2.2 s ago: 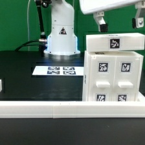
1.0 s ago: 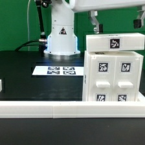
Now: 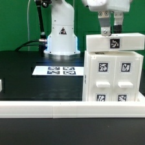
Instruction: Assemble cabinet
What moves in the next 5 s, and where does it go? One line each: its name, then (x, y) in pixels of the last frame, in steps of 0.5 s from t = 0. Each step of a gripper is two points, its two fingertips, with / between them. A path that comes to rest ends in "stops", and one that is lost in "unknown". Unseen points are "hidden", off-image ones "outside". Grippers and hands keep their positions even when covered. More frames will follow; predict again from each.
white cabinet top: (115, 42) (115, 42) (114, 42) (112, 42) (112, 42) (114, 42) (113, 43) (114, 43) (117, 44) stops
gripper: (108, 35)/(116, 33) (107, 43)/(112, 40) (107, 43)/(111, 41) (103, 43)/(112, 41) (99, 43)/(117, 42) (100, 43)/(124, 42) (101, 43)/(127, 42) (105, 44)/(128, 43) (112, 44)/(126, 43) (117, 44)/(122, 44) (121, 35)/(128, 33)

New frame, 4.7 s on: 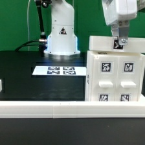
gripper: (118, 44)/(123, 44) (123, 31)/(131, 28) (119, 34)/(140, 32) (118, 34)/outside (114, 34)/outside (111, 35)/outside (113, 35)/(140, 32) (118, 36)/(132, 32) (118, 40)/(121, 35) (115, 44)/(117, 39) (114, 44)/(117, 40)

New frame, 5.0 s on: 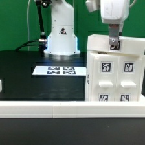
gripper: (114, 44)/(117, 40) (111, 43)/(120, 40) (106, 43)/(126, 41) (105, 42)/(129, 42) (105, 42)/(130, 43) (107, 43)/(130, 44) (110, 43)/(128, 43) (116, 43)/(123, 44) (120, 43)/(118, 45) (123, 41)/(121, 43) (125, 37)/(126, 38)

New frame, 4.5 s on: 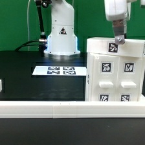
gripper: (123, 41)/(121, 43) (125, 37)/(126, 38) (116, 37)/(135, 37) (111, 37)/(142, 35) (106, 35)/(144, 33) (107, 36)/(142, 33) (111, 40)/(136, 36) (109, 45)/(128, 40) (110, 45)/(124, 42) (109, 45)/(124, 42) (106, 45)/(129, 43)

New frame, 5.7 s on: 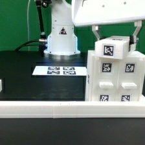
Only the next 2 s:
gripper: (105, 45)/(130, 44) (107, 45)/(128, 44) (111, 45)/(122, 45) (116, 45)/(117, 45) (116, 45)/(116, 46)

